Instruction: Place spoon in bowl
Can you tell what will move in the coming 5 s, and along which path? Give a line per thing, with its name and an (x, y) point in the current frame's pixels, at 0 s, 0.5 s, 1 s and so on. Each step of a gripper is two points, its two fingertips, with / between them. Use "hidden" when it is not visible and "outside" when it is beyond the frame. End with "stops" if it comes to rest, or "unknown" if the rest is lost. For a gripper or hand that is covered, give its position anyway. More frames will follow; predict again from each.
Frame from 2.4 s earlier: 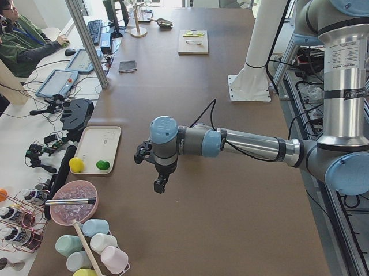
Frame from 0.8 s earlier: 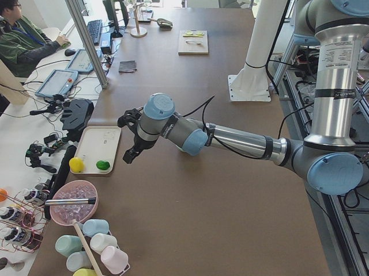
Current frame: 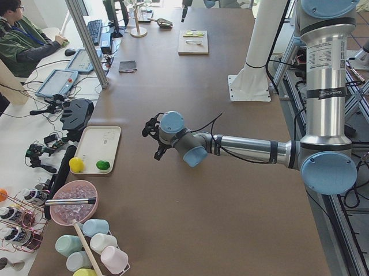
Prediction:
green bowl: hidden hidden hidden hidden (183, 96) (190, 83) (192, 79) stops
robot's left gripper: (162, 156)/(170, 141) (176, 156)/(182, 142) (181, 155)/(183, 149) (178, 134)/(179, 133) (175, 102)/(176, 102) (186, 89)/(186, 88) (186, 88)/(187, 85) (166, 99)/(170, 86) (148, 142)/(157, 128) (148, 156)/(158, 141) (148, 157)/(158, 142)
robot's right gripper: (181, 25)/(182, 21) (184, 28)/(185, 24) (184, 28)/(185, 24) (184, 28)/(185, 24) (184, 28)/(185, 24) (184, 28)/(185, 24) (184, 28)/(185, 25) (184, 29)/(185, 25) (188, 33)/(189, 28) (189, 39)/(192, 35) (189, 43)/(192, 39)

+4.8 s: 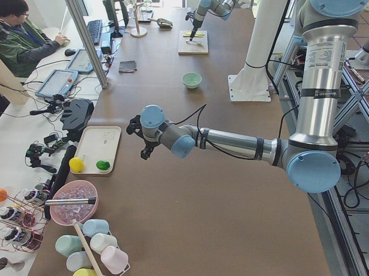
white spoon: (194, 42) (194, 42) (192, 45) (190, 48) (189, 54) (189, 65) (189, 77) stops
robot's left gripper: (148, 157)/(158, 141) (148, 157)/(158, 142) (148, 158)/(158, 142) (148, 158)/(158, 143) (149, 158)/(159, 143) (150, 159)/(160, 144) (150, 159)/(160, 144) (150, 160)/(160, 145) (146, 171)/(155, 154) (151, 184)/(160, 165) (163, 200)/(170, 180)
robot's right gripper: (189, 42)/(192, 37) (190, 44)/(191, 41) (190, 43)/(191, 42) (186, 45)/(187, 44) (183, 55)/(184, 54) (183, 70)/(184, 69) (183, 73)/(186, 71) (178, 65)/(184, 59) (169, 45)/(172, 37) (170, 25)/(170, 18) (180, 11)/(179, 6)

